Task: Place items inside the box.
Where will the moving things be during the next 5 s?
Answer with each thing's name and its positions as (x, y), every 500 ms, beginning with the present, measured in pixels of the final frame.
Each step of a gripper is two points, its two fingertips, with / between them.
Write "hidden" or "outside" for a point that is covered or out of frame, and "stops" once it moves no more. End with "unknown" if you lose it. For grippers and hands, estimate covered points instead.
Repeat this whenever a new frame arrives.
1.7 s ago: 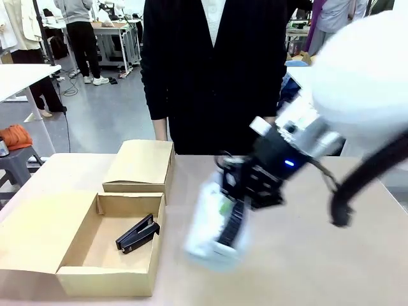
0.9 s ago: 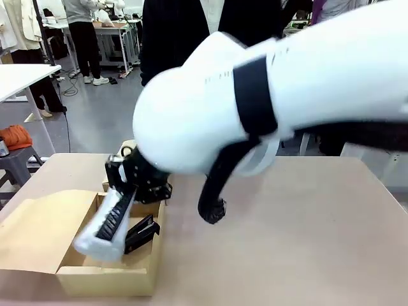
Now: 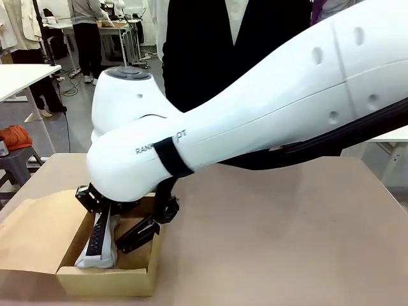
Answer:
robot's right gripper: (107, 223)/(104, 223) (110, 235)/(107, 235) (118, 236)/(104, 234) (120, 236)/(100, 232) (128, 228)/(92, 220) (155, 209)/(119, 194) (168, 214)/(134, 193) (195, 178)/(169, 144) (307, 144)/(315, 98) (367, 197)/(395, 163) (361, 222)/(385, 190)

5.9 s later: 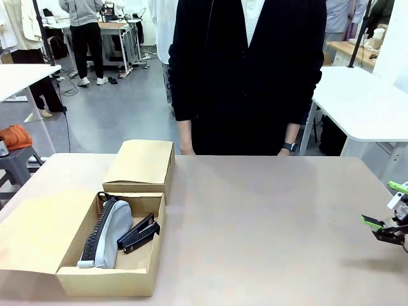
robot's left gripper: outside outside/(3, 157) (9, 155)/(20, 158) (7, 175)/(17, 169) outside (11, 219)/(7, 204) (29, 220)/(28, 206) (16, 217)/(13, 202) (2, 222)/outside (10, 223)/(3, 209) (21, 215)/(18, 203)

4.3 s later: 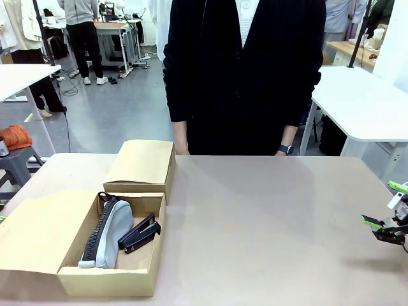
gray zippered pencil case: (108, 233) (108, 233) (112, 236) (120, 238) (120, 238) (120, 238) (120, 238) hidden hidden (120, 238) (120, 238)
cardboard box with hinged lid: (112, 244) (112, 244) (117, 246) (126, 247) (126, 247) (126, 247) (128, 247) (129, 247) (130, 246) (129, 242) (129, 242)
black stapler: (139, 234) (139, 234) (144, 235) (154, 237) (154, 237) (154, 237) (154, 237) hidden hidden (154, 237) (154, 237)
robot's left gripper: (8, 223)/(1, 209) (12, 221)/(7, 208) (28, 212)/(30, 198) (28, 214)/(35, 197) (22, 214)/(38, 194) (22, 189)/(49, 170) (79, 204)/(101, 186) (135, 228)/(148, 208) (148, 229)/(158, 209) (112, 210)/(129, 201) (112, 210)/(129, 201)

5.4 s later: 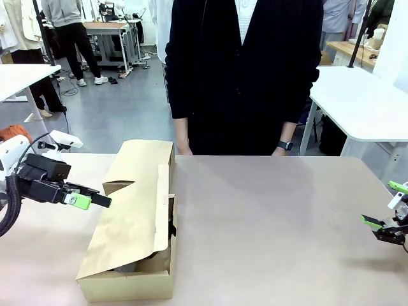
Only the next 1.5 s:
robot's left gripper: (105, 209)/(123, 201) (101, 196)/(116, 193) (59, 170)/(78, 185) (76, 175)/(91, 185)

